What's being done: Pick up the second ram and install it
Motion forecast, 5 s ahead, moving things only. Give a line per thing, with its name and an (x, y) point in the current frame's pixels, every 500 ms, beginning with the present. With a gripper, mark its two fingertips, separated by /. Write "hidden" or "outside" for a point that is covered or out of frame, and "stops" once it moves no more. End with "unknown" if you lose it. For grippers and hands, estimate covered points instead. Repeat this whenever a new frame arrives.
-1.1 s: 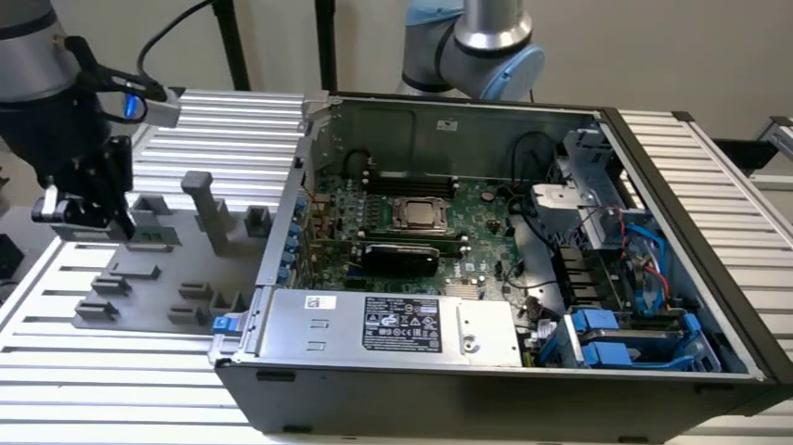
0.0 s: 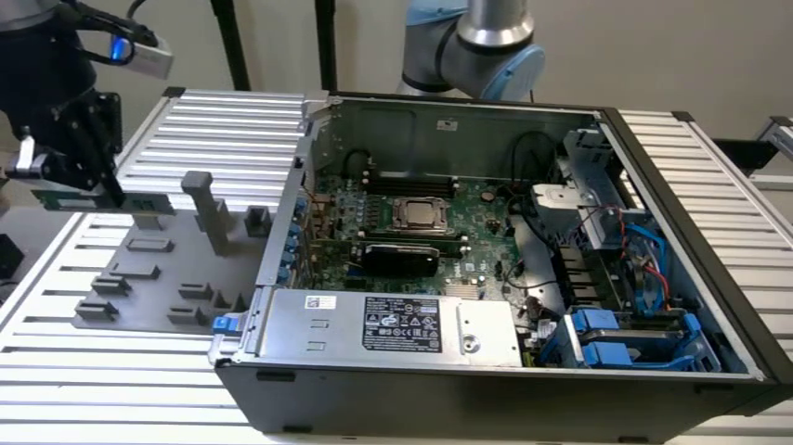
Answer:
green RAM stick: (104, 201) (120, 189) (136, 177) (152, 164) (170, 154) (195, 151) (220, 150) (245, 150) (270, 150) (296, 150) (321, 150)
gripper: (113, 204)/(113, 204) (124, 189)/(124, 189) (140, 175)/(140, 175) (159, 163)/(159, 163) (181, 155)/(181, 155) (205, 151)/(205, 151) (230, 151)/(230, 151) (256, 151)/(256, 151) (281, 151)/(281, 151) (306, 151)/(306, 151) (331, 152)/(331, 152)

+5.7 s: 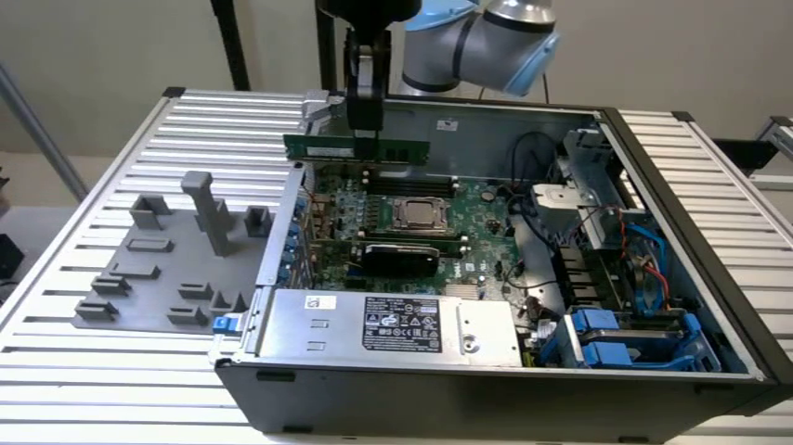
green RAM stick: (357, 150) (380, 150) (395, 148) (404, 145) (409, 143) (413, 143) (414, 147) (416, 151) stops
gripper: (365, 152)/(365, 152) (389, 152)/(389, 152) (404, 150)/(404, 150) (411, 147)/(411, 147) (416, 145)/(416, 145) (419, 144)/(419, 144) (420, 147)/(420, 147) stops

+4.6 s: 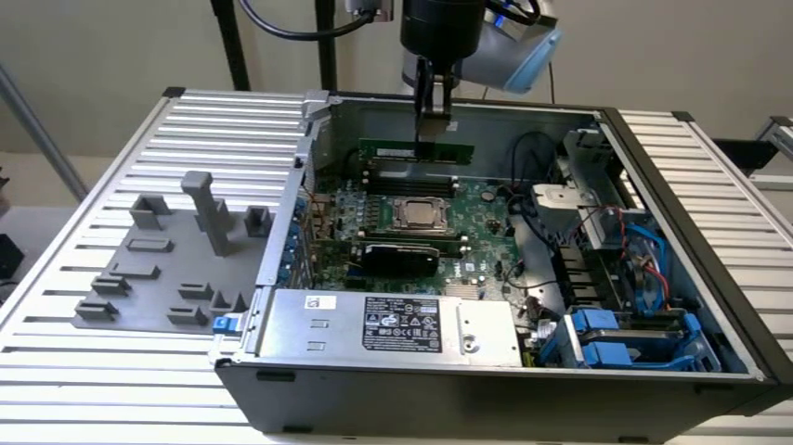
green RAM stick: (416, 152) (416, 154) (416, 156) (416, 161) (417, 167) (420, 173) (421, 179) (420, 184) (420, 189) (419, 195) (419, 201)
gripper: (422, 153)/(422, 153) (422, 153)/(422, 153) (422, 157)/(422, 157) (422, 163)/(422, 163) (423, 169)/(423, 169) (427, 175)/(427, 175) (427, 180)/(427, 180) (427, 185)/(427, 185) (426, 191)/(426, 191) (424, 197)/(424, 197) (423, 202)/(423, 202)

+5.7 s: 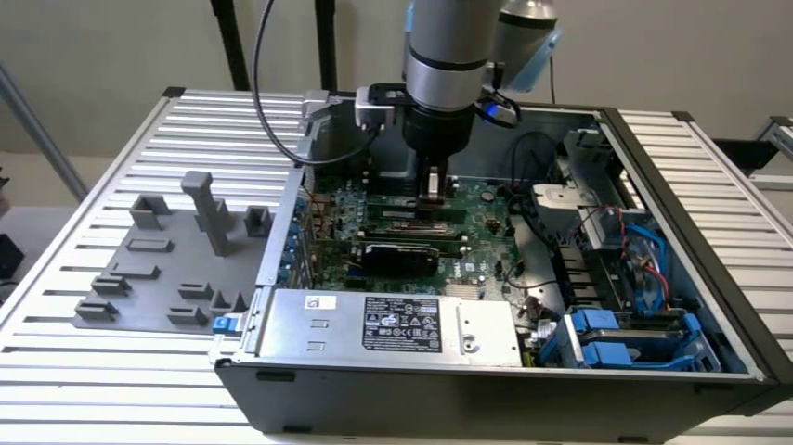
green RAM stick: (418, 215) (416, 220) (415, 225) stops
gripper: (422, 215)/(422, 215) (421, 221)/(421, 221) (421, 225)/(421, 225) stops

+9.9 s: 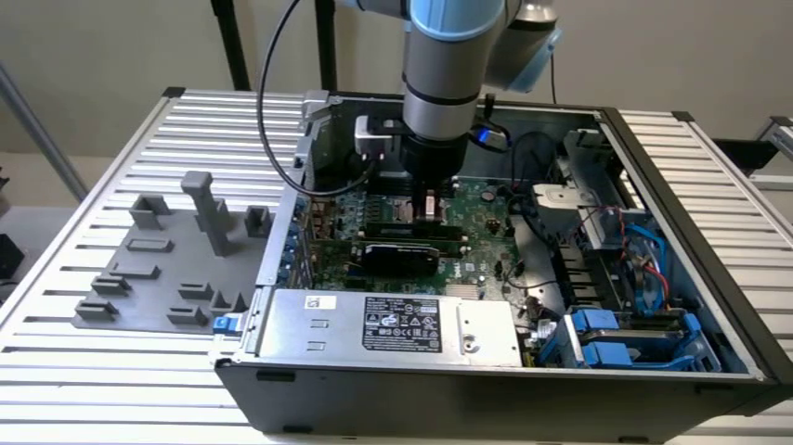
gripper: (419, 232)/(419, 232) (419, 233)/(419, 233) (418, 205)/(422, 250) (419, 197)/(423, 243) (419, 222)/(419, 222) (419, 222)/(419, 222) (419, 222)/(419, 222) (419, 222)/(419, 222) (419, 222)/(419, 222) (417, 225)/(417, 225) (417, 230)/(417, 230)

